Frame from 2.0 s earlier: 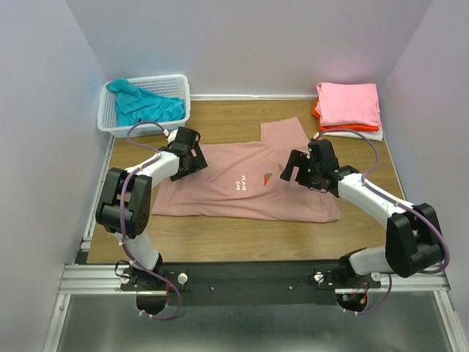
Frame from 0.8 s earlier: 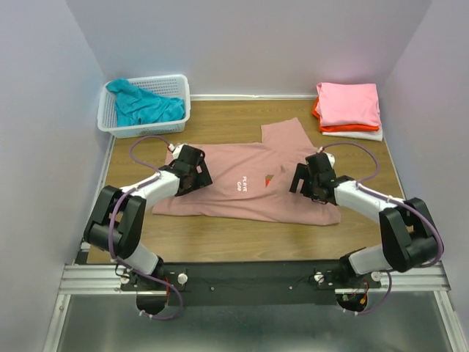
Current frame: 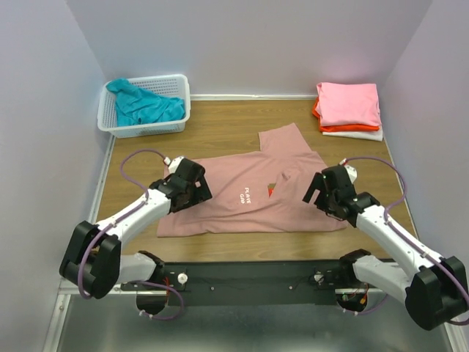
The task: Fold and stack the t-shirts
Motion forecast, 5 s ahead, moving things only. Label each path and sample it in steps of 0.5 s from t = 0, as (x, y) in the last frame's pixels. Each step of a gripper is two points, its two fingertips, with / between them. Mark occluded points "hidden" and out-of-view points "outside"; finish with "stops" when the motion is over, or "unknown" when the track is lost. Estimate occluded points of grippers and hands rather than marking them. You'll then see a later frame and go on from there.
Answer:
robot's left gripper: (185, 204)/(207, 196) (168, 158)/(186, 148) (171, 162)/(183, 155) (176, 163)/(180, 161) (176, 164)/(176, 164) (172, 163)/(172, 163) (172, 164)/(172, 164) (173, 165)/(173, 165) (174, 165)/(174, 165) (174, 163)/(174, 163) (171, 169)/(171, 169)
robot's right gripper: (306, 197)/(328, 207) (308, 183)/(330, 192) (309, 183)/(332, 192) (309, 184)/(333, 192) (305, 173)/(328, 181) (285, 127)/(308, 132) (277, 120)/(298, 122) (282, 127)/(295, 127) (292, 129)/(292, 129) (304, 128)/(304, 128) (311, 147)/(311, 147)

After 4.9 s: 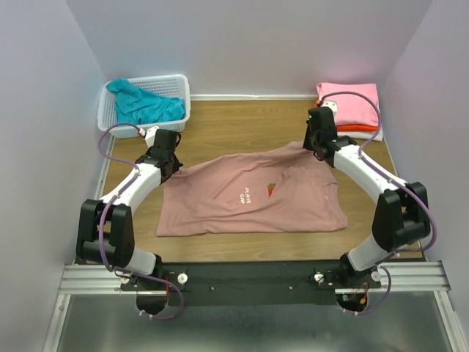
dusty pink printed t-shirt: (255, 194) (254, 199) (253, 203) stops
robot's left gripper: (172, 167)/(172, 167) (168, 172)/(168, 172) (166, 176)/(166, 176) (163, 183)/(166, 182) (157, 183)/(176, 169) (179, 189)/(199, 179) (174, 191)/(194, 181) stops
robot's right gripper: (310, 141)/(310, 141) (316, 155)/(316, 155) (320, 173)/(320, 173) (312, 198)/(315, 199) (299, 192)/(318, 201) (286, 194)/(306, 200) (277, 195)/(295, 199) (260, 221)/(275, 218) (271, 200)/(292, 199) (287, 194)/(302, 195) (291, 197)/(291, 197)

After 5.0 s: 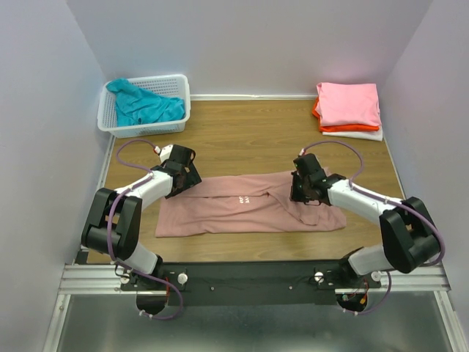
dusty pink printed t-shirt: (251, 204) (251, 204) (251, 204) (249, 204) (248, 205) (252, 199) (250, 191) (250, 181) (251, 177) stops
robot's left gripper: (174, 191)/(194, 182) (174, 191)/(194, 181) (173, 191)/(193, 181) (171, 192)/(191, 183) (182, 178)/(205, 170) (210, 204)/(232, 204) (237, 209)/(258, 211) (250, 206)/(271, 208) (258, 205)/(280, 208) (215, 213)/(238, 210) (208, 241)/(222, 237)
robot's right gripper: (291, 197)/(291, 197) (282, 204)/(282, 204) (270, 212)/(273, 213) (262, 209)/(280, 210) (283, 200)/(303, 207) (292, 196)/(313, 205) (272, 148)/(292, 154) (246, 121)/(262, 124) (245, 121)/(261, 124) (267, 127)/(286, 129) (269, 193)/(286, 196)

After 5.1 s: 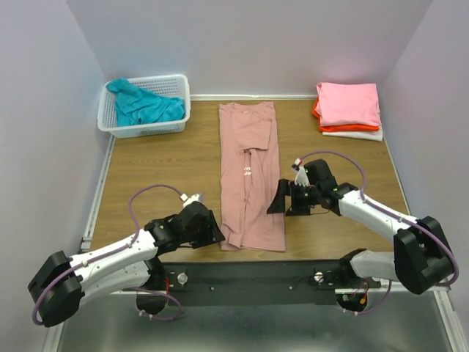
dusty pink printed t-shirt: (251, 177) (251, 177) (251, 177) (251, 177) (251, 172) (250, 163) (250, 156) (250, 150) stops
robot's left gripper: (213, 241)/(225, 238) (225, 241)/(226, 241) (226, 242)/(226, 242) (227, 240)/(227, 240) (235, 219)/(235, 219) (228, 193)/(228, 193) (226, 169)/(226, 169) (228, 154)/(228, 154) (225, 151)/(225, 151) (224, 153)/(224, 153) (212, 152)/(232, 148)
robot's right gripper: (268, 211)/(285, 213) (268, 233)/(286, 235) (272, 248)/(288, 250) (282, 245)/(284, 246) (276, 225)/(276, 225) (274, 195)/(274, 195) (274, 175)/(274, 175) (276, 160)/(276, 160) (273, 154)/(273, 154) (271, 155)/(272, 155) (260, 151)/(281, 154)

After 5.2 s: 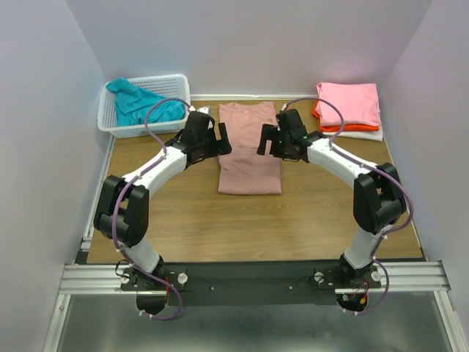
dusty pink printed t-shirt: (249, 149) (249, 149) (249, 149) (249, 149) (249, 149) (252, 160) (253, 178) (253, 193) (253, 187) (252, 182) (254, 182)
robot's left gripper: (210, 153)/(231, 149) (209, 187)/(229, 183) (217, 191)/(226, 189) (225, 189)/(225, 189) (225, 189)/(225, 189) (226, 204)/(226, 204) (232, 241)/(232, 241) (230, 244)/(230, 244) (231, 212)/(231, 212) (228, 196)/(228, 196) (230, 194)/(230, 194)
robot's right gripper: (258, 153)/(280, 156) (270, 181)/(291, 185) (272, 187)/(293, 191) (274, 188)/(288, 192) (279, 192)/(279, 192) (284, 208)/(284, 208) (286, 239)/(286, 239) (288, 239)/(288, 239) (287, 202)/(287, 202) (287, 186)/(287, 186) (288, 187)/(288, 187)

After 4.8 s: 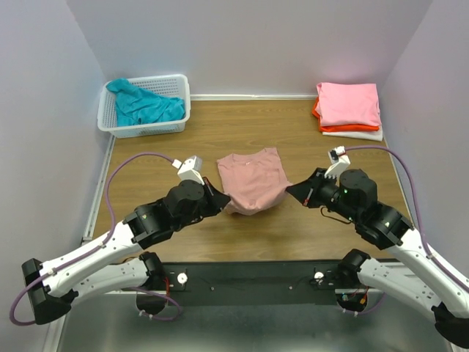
dusty pink printed t-shirt: (253, 181) (255, 183) (256, 183) (256, 180) (255, 171) stops
robot's left gripper: (229, 198)/(229, 198) (229, 185)/(229, 185) (224, 177)/(224, 177) (222, 162)/(222, 162) (223, 147)/(223, 147) (219, 145)/(219, 145) (208, 144)/(226, 138) (219, 136)/(238, 131) (222, 140)/(240, 135) (219, 147)/(237, 142) (199, 133)/(220, 127)
robot's right gripper: (288, 188)/(288, 188) (286, 183)/(286, 183) (285, 172)/(285, 172) (284, 154)/(284, 154) (282, 141)/(282, 141) (277, 140)/(277, 140) (264, 137)/(283, 142) (259, 133)/(277, 137) (252, 136)/(269, 141) (251, 141)/(268, 146) (271, 125)/(291, 130)

